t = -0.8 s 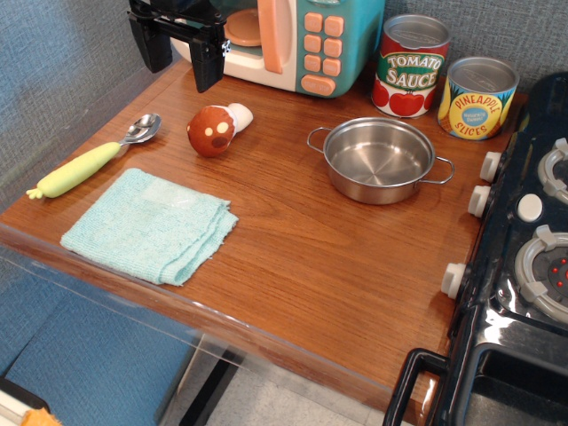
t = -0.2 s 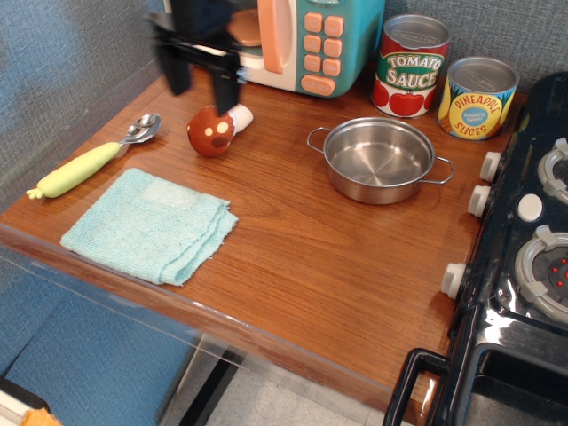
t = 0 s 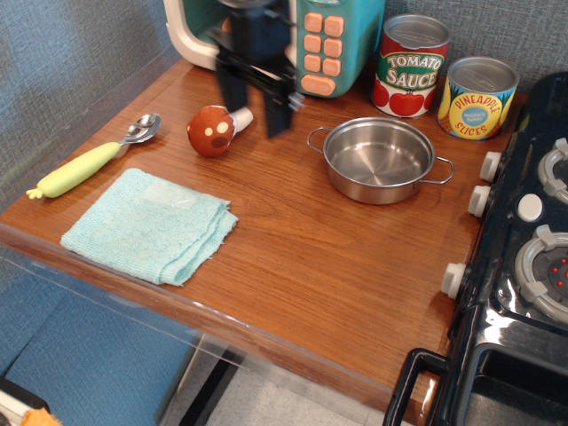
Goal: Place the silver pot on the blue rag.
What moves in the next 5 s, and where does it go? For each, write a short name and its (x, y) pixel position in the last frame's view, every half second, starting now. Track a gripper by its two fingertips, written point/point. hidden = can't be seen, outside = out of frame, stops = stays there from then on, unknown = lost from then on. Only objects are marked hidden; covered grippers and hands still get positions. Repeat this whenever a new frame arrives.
silver pot: (379, 161) (379, 161) (379, 161) (379, 159) (375, 156) (286, 138) (208, 138) (146, 163) (110, 187) (115, 203) (119, 211)
black robot gripper: (235, 110)/(279, 134) (320, 149)/(356, 181) (376, 180)/(406, 216) (384, 189)/(404, 217) (386, 179)/(397, 197) (298, 155)/(310, 172) (219, 153)/(232, 169) (155, 182)/(167, 197) (118, 209)/(129, 225) (120, 220)/(138, 241) (122, 220)/(146, 247)

